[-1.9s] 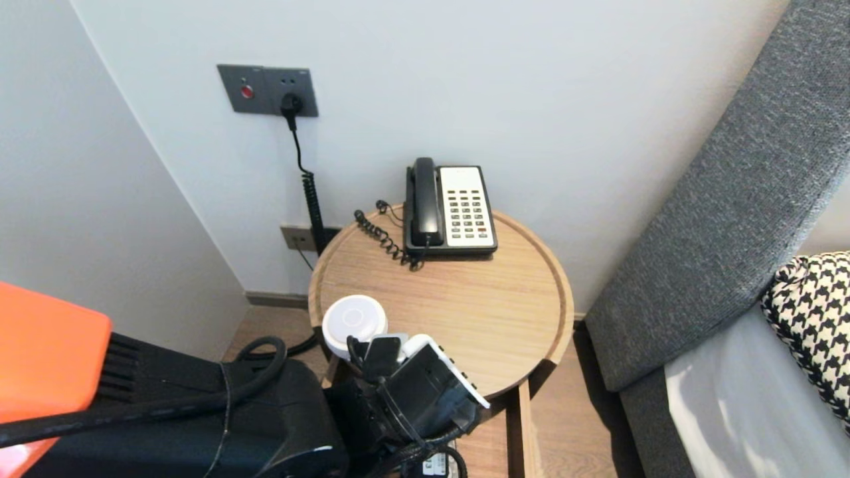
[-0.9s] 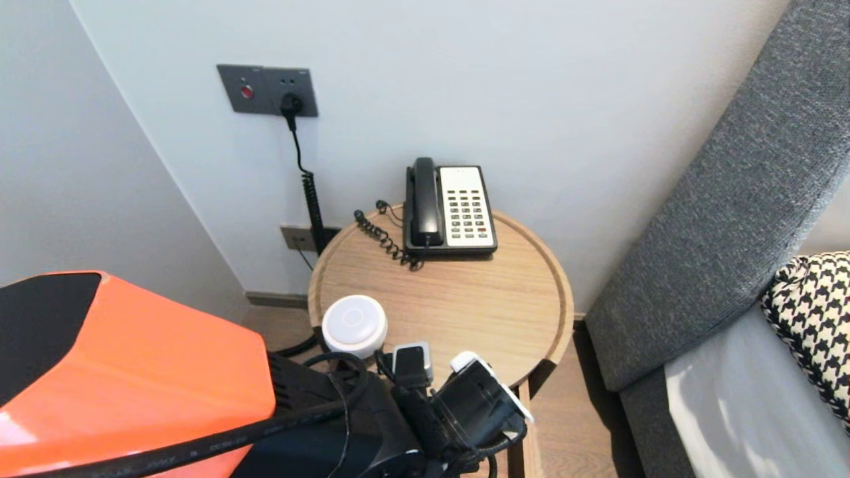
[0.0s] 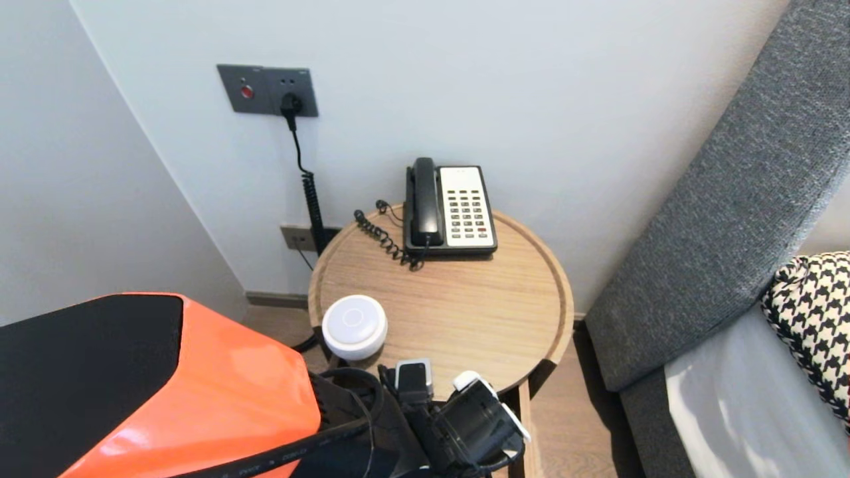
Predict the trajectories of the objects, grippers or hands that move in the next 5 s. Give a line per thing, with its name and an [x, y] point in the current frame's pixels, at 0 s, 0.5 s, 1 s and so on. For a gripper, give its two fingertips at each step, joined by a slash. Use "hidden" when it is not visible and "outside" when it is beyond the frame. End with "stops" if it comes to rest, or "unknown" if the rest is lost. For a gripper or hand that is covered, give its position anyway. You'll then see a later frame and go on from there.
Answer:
robot's left gripper: [393, 453]/[466, 447] [407, 453]/[451, 450] [409, 454]/[445, 452] [403, 457]/[439, 453] [386, 477]/[424, 469] [393, 472]/[430, 461] [406, 461]/[442, 447] [410, 465]/[446, 449] [418, 472]/[455, 453] outside/[463, 460] outside

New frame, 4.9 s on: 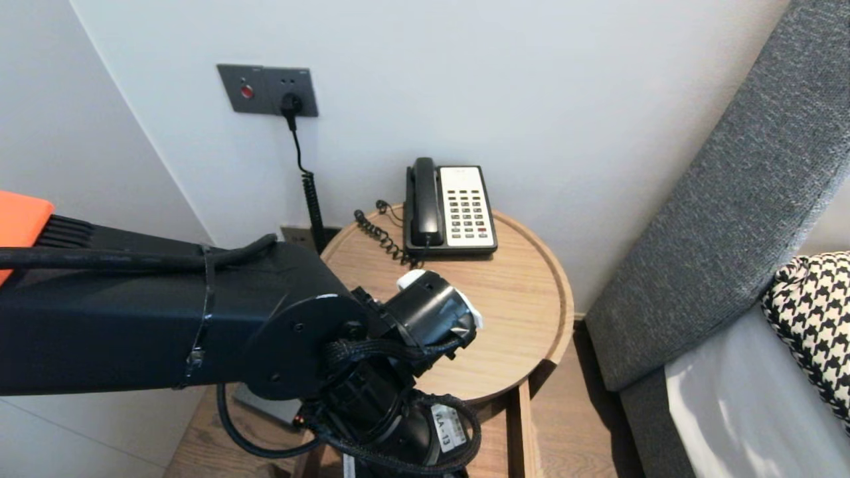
black remote control: hidden hidden hidden [436, 475] [440, 455] [451, 408] [464, 372] [459, 346] [453, 332] stops
robot's left gripper: outside outside outside/[451, 474] [412, 477]/[458, 461] [414, 461]/[460, 444] [431, 400]/[473, 383] [446, 363]/[483, 349] [439, 343]/[473, 331] [435, 327]/[467, 315] [430, 323]/[462, 312] [428, 322]/[460, 313]

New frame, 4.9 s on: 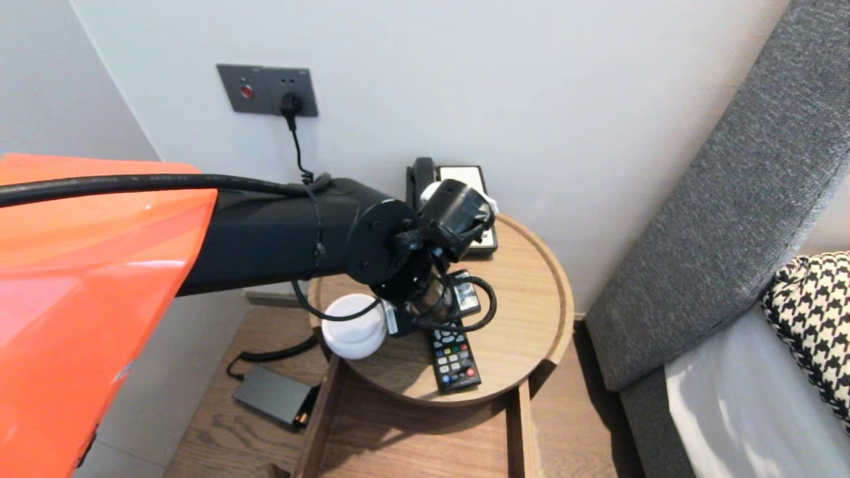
robot's left gripper: [429, 322]/[460, 312] [422, 323]/[471, 308] [421, 311]/[487, 292] [407, 279]/[490, 254] [315, 295]/[416, 267] [185, 389]/[233, 383] outside outside outside outside outside

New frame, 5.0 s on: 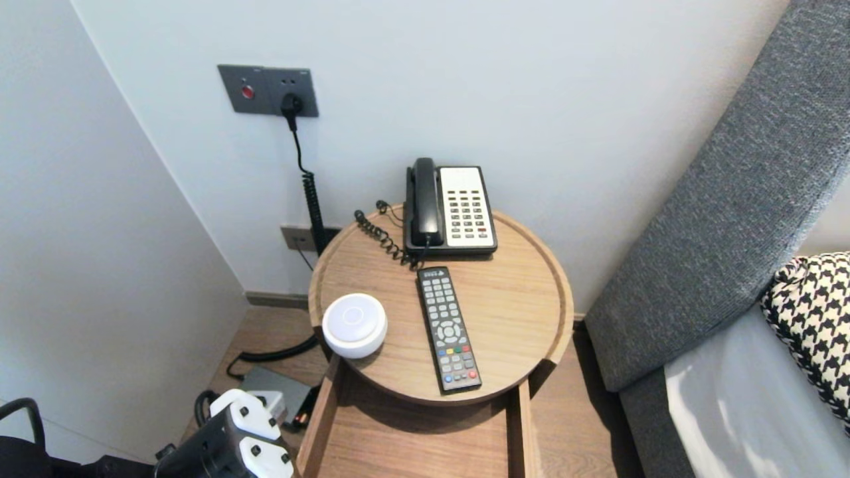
curved wooden drawer: [417, 454] [421, 436] [425, 417] [428, 404] [430, 392] stops
robot's left gripper: outside [308, 476]/[310, 476] [332, 442]/[333, 442] [352, 419]/[353, 419] [358, 406]/[359, 406] [361, 396]/[362, 396] [346, 415]/[348, 415] outside [182, 463]/[184, 463] [130, 414]/[132, 413] [30, 450]/[32, 450]

